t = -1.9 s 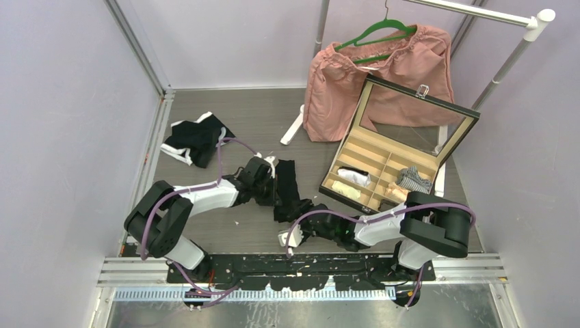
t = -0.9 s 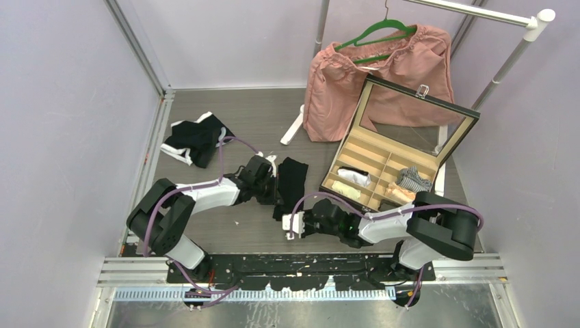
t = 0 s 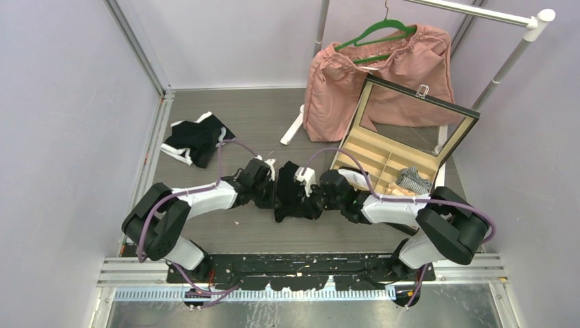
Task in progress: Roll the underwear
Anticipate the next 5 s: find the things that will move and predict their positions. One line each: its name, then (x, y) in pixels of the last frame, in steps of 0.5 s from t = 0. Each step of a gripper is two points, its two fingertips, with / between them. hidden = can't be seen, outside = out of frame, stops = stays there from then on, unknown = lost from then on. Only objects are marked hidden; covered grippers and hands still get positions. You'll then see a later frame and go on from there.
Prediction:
robot's left gripper: (281, 207)/(281, 207) (266, 205)/(266, 205) (267, 208)/(268, 208) (278, 209)/(278, 209) (285, 211)/(286, 211) (276, 199)/(276, 199) stops
robot's right gripper: (294, 212)/(296, 210) (293, 210)/(294, 209) (289, 204)/(290, 203) (291, 203)/(292, 203) (291, 203)/(293, 204) (291, 204)/(293, 204) (290, 203)/(293, 203) (291, 200)/(295, 200) (294, 198)/(299, 197) (300, 196)/(305, 195) (290, 207)/(294, 196)

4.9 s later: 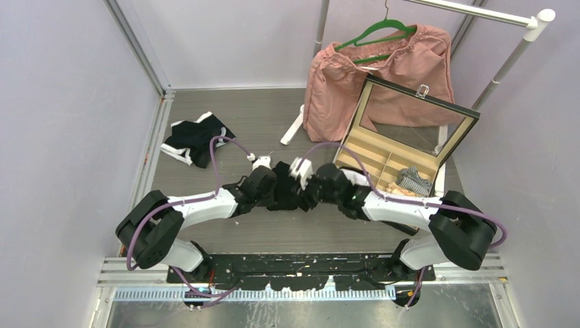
black underwear: (285, 186) (285, 186) (285, 186) (285, 186) (285, 187) (285, 194) (283, 208) (281, 211) (283, 210) stops
robot's left gripper: (273, 198)/(274, 198) (274, 198)/(274, 198) (274, 198)/(274, 198) (274, 198)/(275, 198) (265, 196)/(266, 196) (250, 194)/(251, 193) (247, 198)/(247, 198) (251, 202)/(252, 201) (255, 202)/(256, 202) (262, 202)/(262, 202) (276, 200)/(276, 200)
robot's right gripper: (290, 200)/(296, 190) (285, 219)/(284, 206) (286, 214)/(283, 201) (285, 206)/(284, 201) (284, 206)/(284, 205) (282, 218)/(282, 216) (280, 221)/(281, 219) (277, 220)/(277, 219) (280, 217)/(281, 216) (286, 212)/(287, 212) (289, 211)/(290, 210)

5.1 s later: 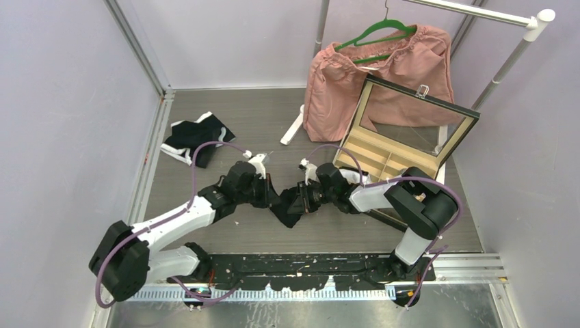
robot's left gripper: (280, 200)/(281, 200) (285, 198)/(286, 198) (286, 199)/(286, 199) (282, 203)/(282, 203) (272, 206)/(272, 206) (287, 209)/(287, 210) (286, 211)/(287, 211) (287, 210)/(288, 210) stops
robot's right gripper: (289, 211)/(290, 210) (289, 211)/(291, 210) (293, 210)/(297, 208) (295, 209)/(299, 208) (294, 210)/(298, 208) (293, 211)/(298, 208) (294, 211)/(301, 208) (300, 212)/(307, 208) (299, 211)/(306, 208) (298, 211)/(305, 207) (301, 205)/(310, 199)

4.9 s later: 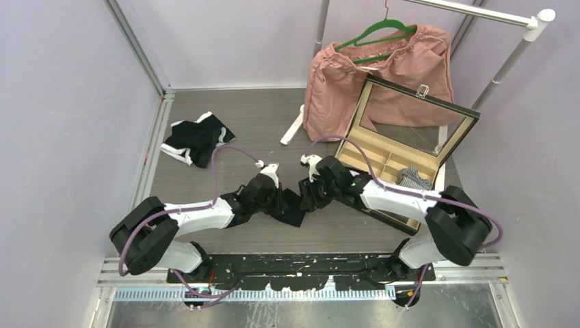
black underwear: (288, 207) (288, 207) (290, 207) (290, 206) (289, 204) (286, 205) (282, 209) (277, 210) stops
robot's left gripper: (287, 206)/(288, 206) (287, 205)/(288, 206) (288, 205)/(289, 205) (288, 205)/(288, 205) (287, 203)/(287, 203) (265, 202)/(266, 202) (252, 204)/(253, 204) (260, 206)/(261, 206) (271, 196)/(272, 196) stops
robot's right gripper: (300, 207)/(310, 201) (297, 214)/(304, 201) (289, 228)/(292, 211) (288, 224)/(289, 207) (289, 213)/(289, 212) (289, 214)/(290, 211) (282, 216)/(284, 213) (277, 212)/(279, 211) stops

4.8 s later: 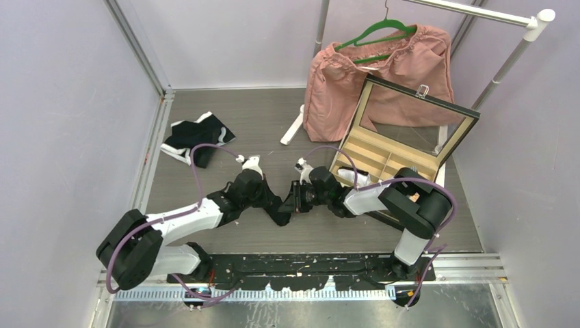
robot's left gripper: (273, 195)/(273, 195) (274, 197)/(274, 197) (274, 195)/(275, 195) (278, 205)/(279, 205) (277, 205)/(278, 205) (273, 207)/(273, 207) (271, 208)/(271, 208) (271, 208)/(271, 208) (270, 208)/(270, 208) (267, 208)/(268, 208) (254, 197)/(256, 197)
robot's right gripper: (279, 210)/(281, 210) (280, 211)/(284, 211) (281, 212)/(284, 211) (281, 212)/(285, 212) (283, 212)/(293, 209) (294, 186)/(316, 179) (280, 209)/(297, 205) (269, 216)/(283, 212) (267, 220)/(275, 213) stops

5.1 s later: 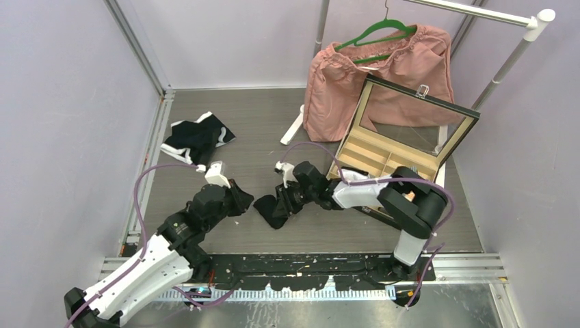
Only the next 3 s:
black underwear: (271, 212) (288, 192) (319, 156) (363, 136) (371, 136) (366, 141) (361, 147)
robot's left gripper: (250, 197)/(253, 197) (246, 204)/(249, 204) (252, 207)/(254, 207) (259, 210)/(261, 210) (263, 211)/(264, 211) stops
robot's right gripper: (273, 214)/(277, 212) (291, 195)/(296, 191) (317, 170)/(322, 166) (377, 130)/(383, 126) (378, 140)/(382, 134) (376, 134)/(379, 129) (369, 145)/(372, 139)

